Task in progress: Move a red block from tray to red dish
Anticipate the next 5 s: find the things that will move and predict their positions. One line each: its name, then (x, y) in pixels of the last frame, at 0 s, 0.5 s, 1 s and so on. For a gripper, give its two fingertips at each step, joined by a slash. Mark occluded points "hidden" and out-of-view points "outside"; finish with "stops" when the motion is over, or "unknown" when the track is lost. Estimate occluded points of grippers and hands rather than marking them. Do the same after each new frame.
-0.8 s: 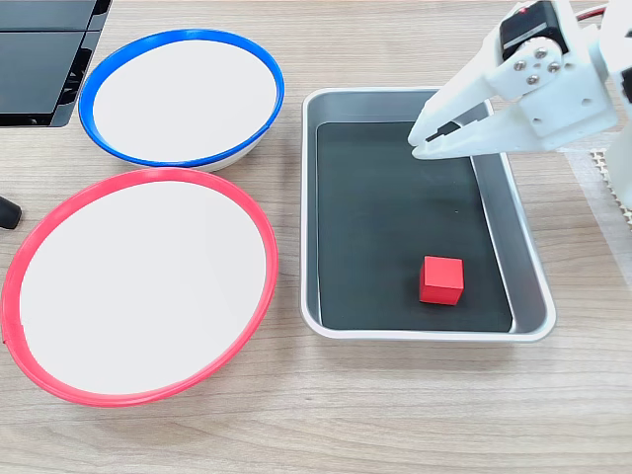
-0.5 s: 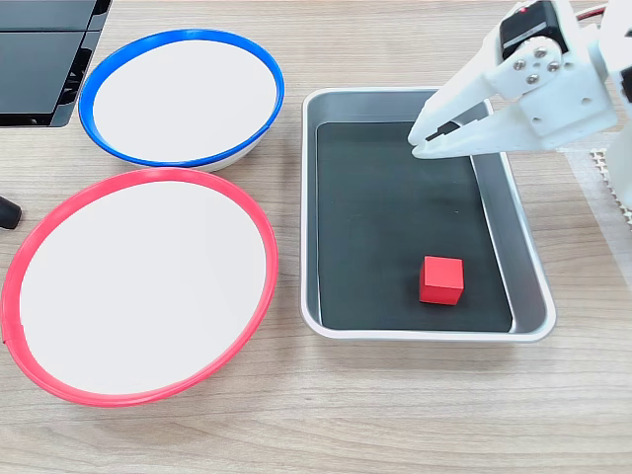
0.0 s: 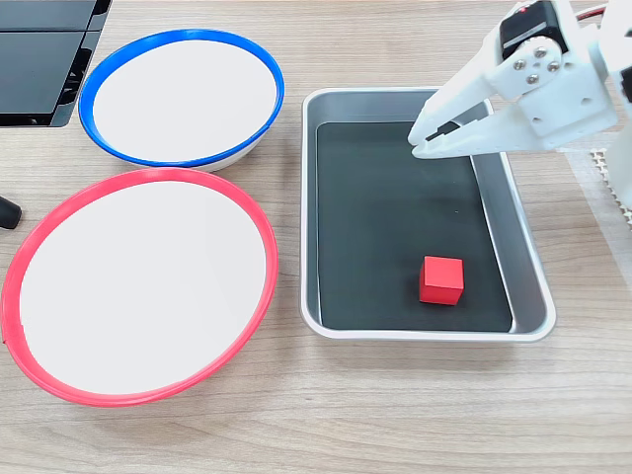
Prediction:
red block: (441, 280) (441, 280) (441, 280) (441, 280) (441, 280) (441, 280) (436, 265) (224, 204) (19, 193) (154, 273) (164, 280)
gripper: (420, 126)/(420, 126) (420, 126)/(420, 126) (414, 109)/(414, 109) (323, 83)/(322, 83) (423, 228)/(425, 241) (437, 250)/(452, 301) (426, 263)/(431, 283) (384, 228)/(383, 243) (34, 199)/(9, 207) (165, 277)/(153, 289) (73, 199)/(6, 221)

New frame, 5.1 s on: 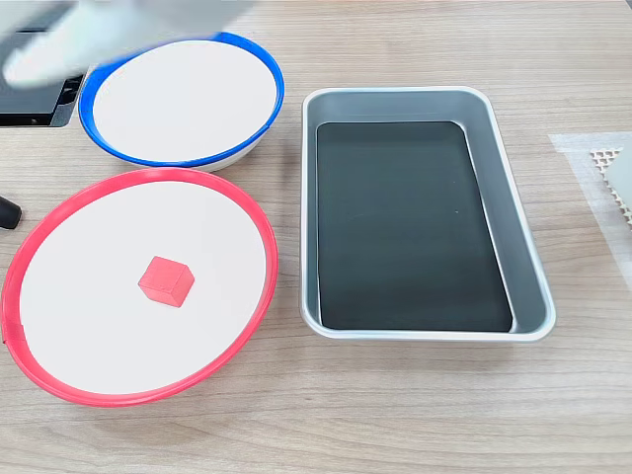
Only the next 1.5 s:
gripper: outside (331, 42)/(331, 42) (416, 129)/(416, 129) (419, 133)/(419, 133)

